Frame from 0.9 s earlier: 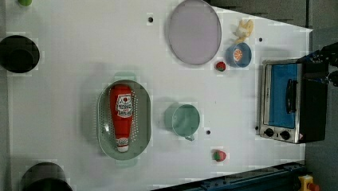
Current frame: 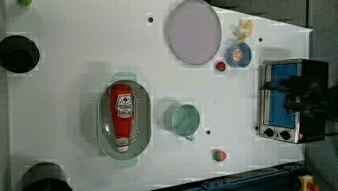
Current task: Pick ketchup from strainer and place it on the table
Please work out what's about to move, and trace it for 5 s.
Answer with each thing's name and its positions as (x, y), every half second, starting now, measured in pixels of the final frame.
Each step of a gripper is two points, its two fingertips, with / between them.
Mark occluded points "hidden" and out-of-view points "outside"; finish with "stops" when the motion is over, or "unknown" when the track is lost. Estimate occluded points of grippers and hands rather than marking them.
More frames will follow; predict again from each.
red ketchup bottle: (122, 115) (122, 115) (122, 115) (122, 115) (122, 115) (123, 116) (126, 115) (161, 99) (200, 86) (224, 88) (248, 90)
black robot gripper: (262, 86)/(285, 106) (182, 115)/(196, 123) (135, 129)/(149, 133) (119, 128)/(134, 130) (112, 127)/(131, 127) (111, 124)/(129, 124) (114, 122)/(131, 122) (147, 105)/(164, 107) (184, 90)/(201, 95) (210, 89)/(225, 98) (236, 89)/(249, 101)

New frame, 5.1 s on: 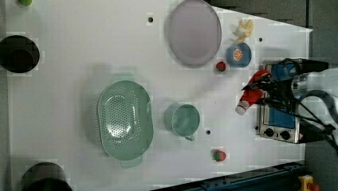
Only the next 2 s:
red ketchup bottle: (254, 91) (236, 95) (232, 101) stops
black robot gripper: (242, 89)/(255, 102) (247, 80)/(257, 98) (265, 68)/(278, 89) (314, 57)/(322, 83) (319, 61)/(324, 89)

